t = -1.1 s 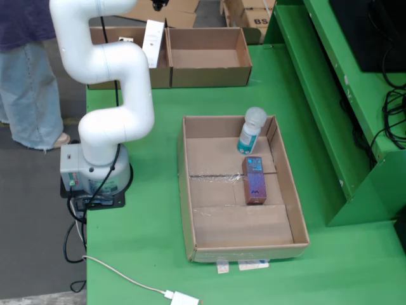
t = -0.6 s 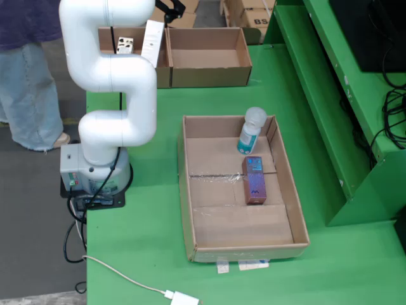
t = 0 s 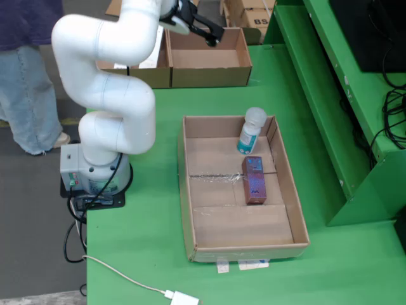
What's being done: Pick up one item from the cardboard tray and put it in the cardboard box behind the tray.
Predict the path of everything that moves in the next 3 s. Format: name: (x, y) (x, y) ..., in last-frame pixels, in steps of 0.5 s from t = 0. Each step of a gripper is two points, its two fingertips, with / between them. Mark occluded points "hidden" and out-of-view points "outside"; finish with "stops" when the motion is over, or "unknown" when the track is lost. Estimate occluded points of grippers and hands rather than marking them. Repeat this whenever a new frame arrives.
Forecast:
black two-finger gripper: (211, 44)/(218, 42) (200, 83)/(209, 91) (188, 122)/(201, 141) (177, 161)/(192, 190) (167, 172)/(170, 218) (156, 185)/(150, 247) (147, 197)/(134, 270)

